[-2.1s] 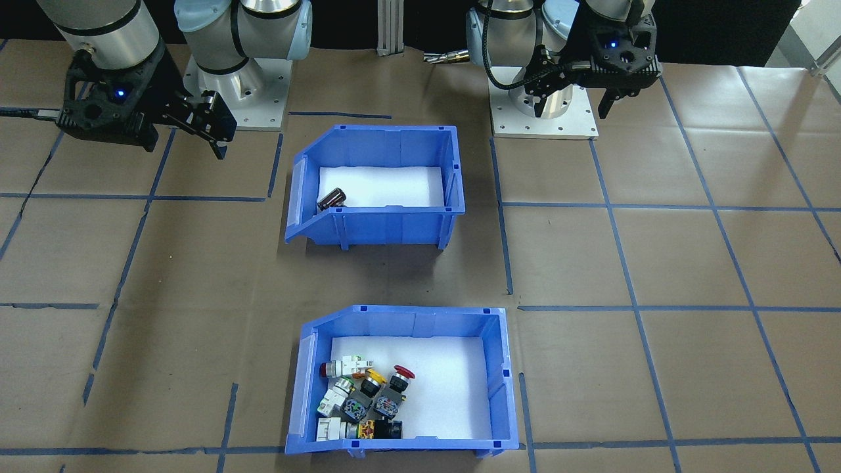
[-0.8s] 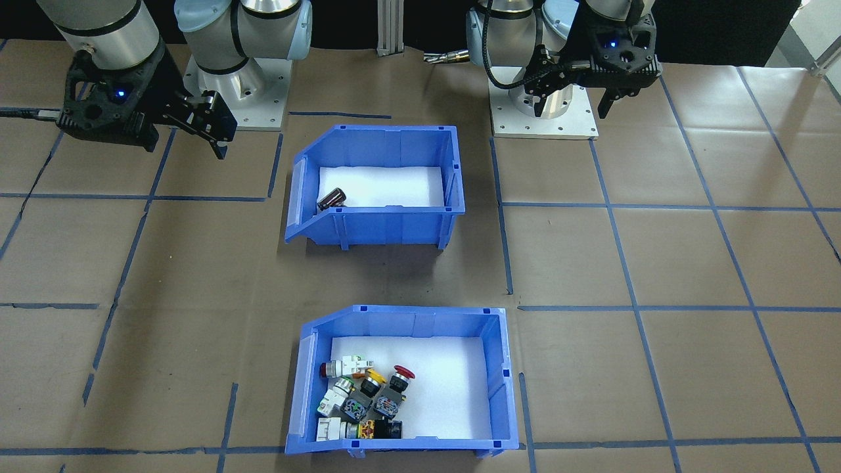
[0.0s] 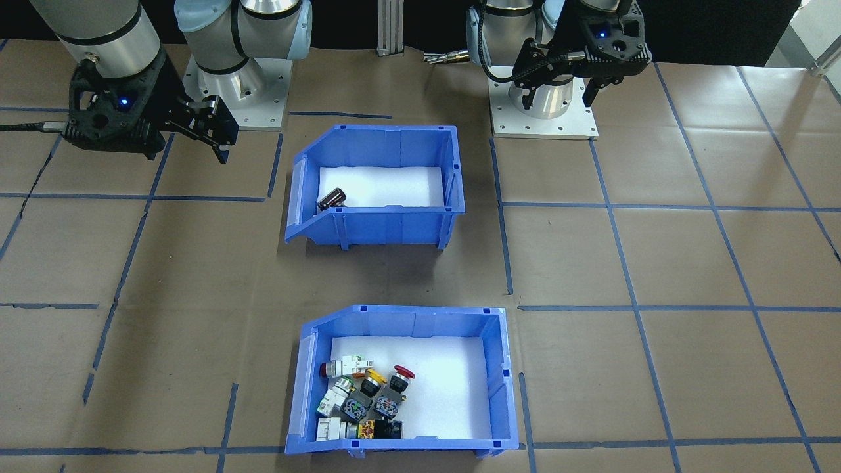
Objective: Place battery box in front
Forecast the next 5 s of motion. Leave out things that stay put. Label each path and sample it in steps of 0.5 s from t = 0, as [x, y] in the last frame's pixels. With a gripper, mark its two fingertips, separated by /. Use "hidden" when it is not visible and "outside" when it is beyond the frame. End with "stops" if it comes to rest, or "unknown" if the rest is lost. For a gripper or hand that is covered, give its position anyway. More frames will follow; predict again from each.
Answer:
blue bin with push buttons: [403, 380] [403, 380] [403, 380] [403, 380] [403, 380] [403, 380] [403, 381] [402, 382] [386, 387] [302, 382] [155, 357]
left gripper: [223, 162]/[151, 158] [244, 224]/[210, 217] [265, 286]/[268, 276] [307, 325]/[325, 310] [369, 342]/[378, 319] [430, 359]/[431, 329] [431, 352]/[432, 331] [432, 346]/[432, 334] [418, 345]/[418, 337] [329, 336]/[330, 328] [166, 309]/[169, 300]
right gripper: [524, 108]/[587, 106] [493, 113]/[537, 105] [461, 117]/[487, 103] [438, 125]/[452, 107] [423, 136]/[431, 115] [409, 146]/[410, 124] [407, 146]/[408, 130] [405, 147]/[406, 136] [405, 147]/[405, 139] [406, 149]/[406, 141] [410, 155]/[411, 147]

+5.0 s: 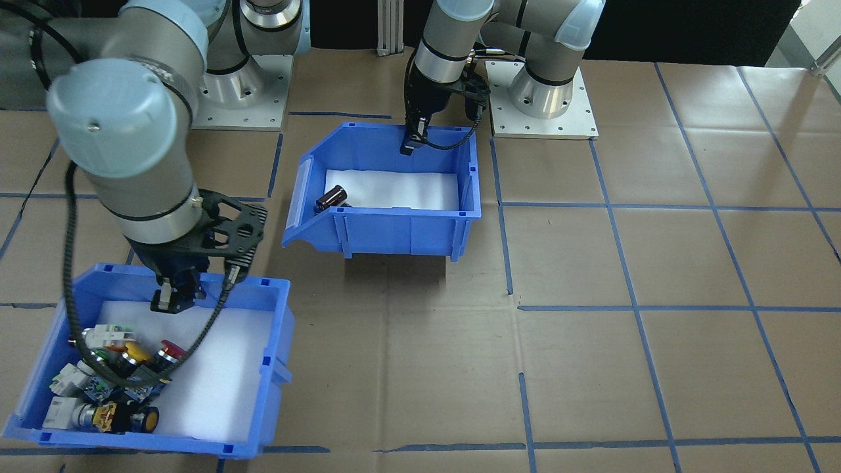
blue bin with black batteries: [386, 191] [440, 219] [430, 292] [405, 346] [381, 366] [372, 371] stops
blue bin with push buttons: [156, 359] [134, 317] [135, 284] [135, 266] [132, 263] [127, 259] [123, 254] [130, 244] [173, 229] [217, 214] [253, 205]
left gripper: [168, 311]/[171, 302] [123, 264]/[126, 256] [128, 231]/[130, 223] [133, 214]/[134, 206] [128, 210]/[129, 202] [119, 207]/[120, 199] [114, 202]/[115, 194] [127, 193]/[128, 185] [180, 180]/[181, 173] [234, 167]/[234, 160] [273, 160]/[273, 153]
right gripper: [407, 154]/[409, 146] [457, 179]/[460, 171] [455, 246]/[458, 237] [436, 298]/[438, 289] [413, 321]/[416, 312] [402, 328]/[405, 319] [394, 333]/[396, 323] [402, 325]/[408, 312] [451, 273]/[486, 261] [499, 222]/[564, 211] [523, 190]/[598, 183]

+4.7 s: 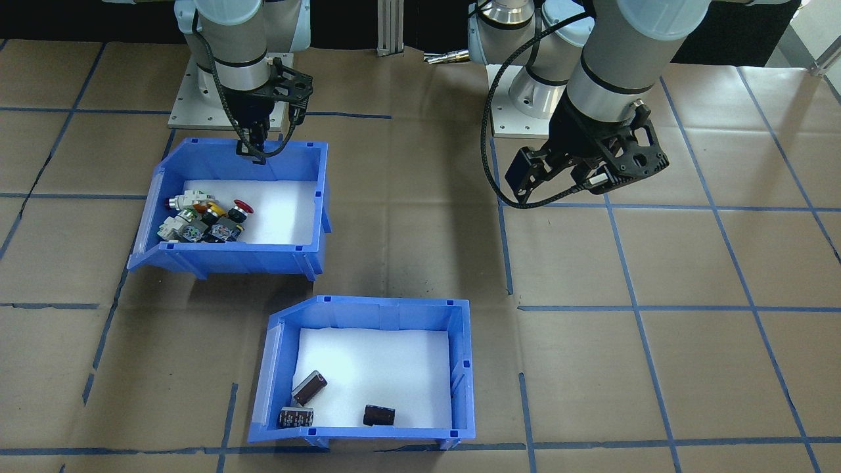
blue bin with push buttons: [234, 208] [265, 203] [296, 199] [327, 195] [338, 198] [347, 201] stops
left gripper: [255, 162]/[255, 155] [285, 159]/[285, 152] [315, 156]/[315, 149] [346, 153]/[346, 146] [354, 158]/[354, 150] [360, 163]/[360, 155] [286, 170]/[313, 155] [213, 178]/[265, 155] [187, 185]/[222, 163] [203, 191]/[184, 177] [218, 197]/[147, 191]
right gripper: [518, 201]/[595, 191] [527, 182]/[600, 178] [536, 164]/[606, 165] [545, 145]/[611, 153] [545, 147]/[610, 155] [544, 150]/[610, 158] stops

